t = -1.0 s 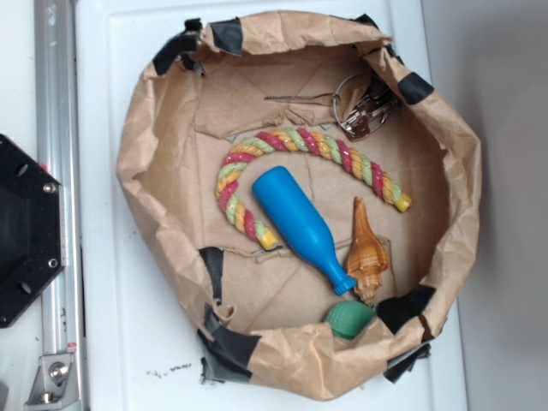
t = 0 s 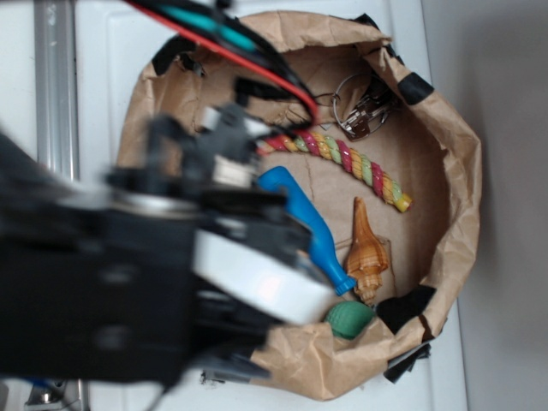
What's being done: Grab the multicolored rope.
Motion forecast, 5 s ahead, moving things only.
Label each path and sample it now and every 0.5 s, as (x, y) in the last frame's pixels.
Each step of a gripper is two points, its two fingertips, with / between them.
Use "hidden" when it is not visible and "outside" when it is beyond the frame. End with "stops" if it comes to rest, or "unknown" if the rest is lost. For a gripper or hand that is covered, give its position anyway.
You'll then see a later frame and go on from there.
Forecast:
multicolored rope: (300, 167) (300, 167) (300, 167) (300, 167) (300, 167) (300, 167) (300, 167) (299, 168) (294, 171) (260, 232) (263, 196)
blue plastic bottle: (299, 224) (299, 224) (299, 224) (299, 224) (293, 220) (285, 215) (282, 212) (281, 212) (277, 215) (240, 244) (250, 235)
orange spiral seashell: (366, 255) (366, 255) (366, 255) (366, 255) (366, 255) (366, 255) (367, 254) (367, 255) (366, 256) (361, 295) (360, 293)
robot's right gripper: (243, 156)/(218, 265) (315, 136)/(293, 228) (315, 134)/(293, 226) (345, 142)/(318, 228) (380, 133)/(358, 211) (348, 124)/(340, 199) (339, 131)/(331, 202) (342, 140)/(336, 188) (334, 173)/(326, 202) (308, 247)/(295, 273) (313, 204)/(304, 232)

